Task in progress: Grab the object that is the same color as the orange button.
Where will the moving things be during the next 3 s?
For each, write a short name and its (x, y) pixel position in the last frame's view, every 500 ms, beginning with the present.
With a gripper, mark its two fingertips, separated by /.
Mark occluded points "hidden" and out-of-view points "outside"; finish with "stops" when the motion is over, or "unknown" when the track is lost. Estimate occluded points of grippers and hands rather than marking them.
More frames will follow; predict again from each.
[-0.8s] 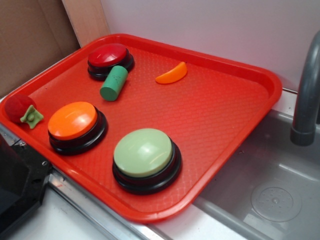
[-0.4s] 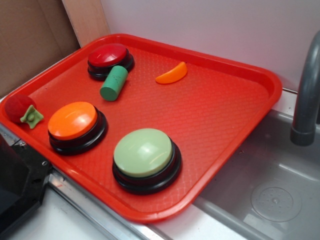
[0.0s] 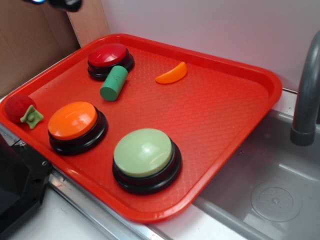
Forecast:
orange toy fruit slice: (173, 74) (173, 74) (173, 74) (171, 72) (170, 71) (150, 44) (131, 17)
robot's right gripper: outside (118, 29)/(147, 34) (158, 58)/(185, 68) (170, 64)/(188, 71) (172, 64)/(184, 69) (158, 48)/(169, 52) outside

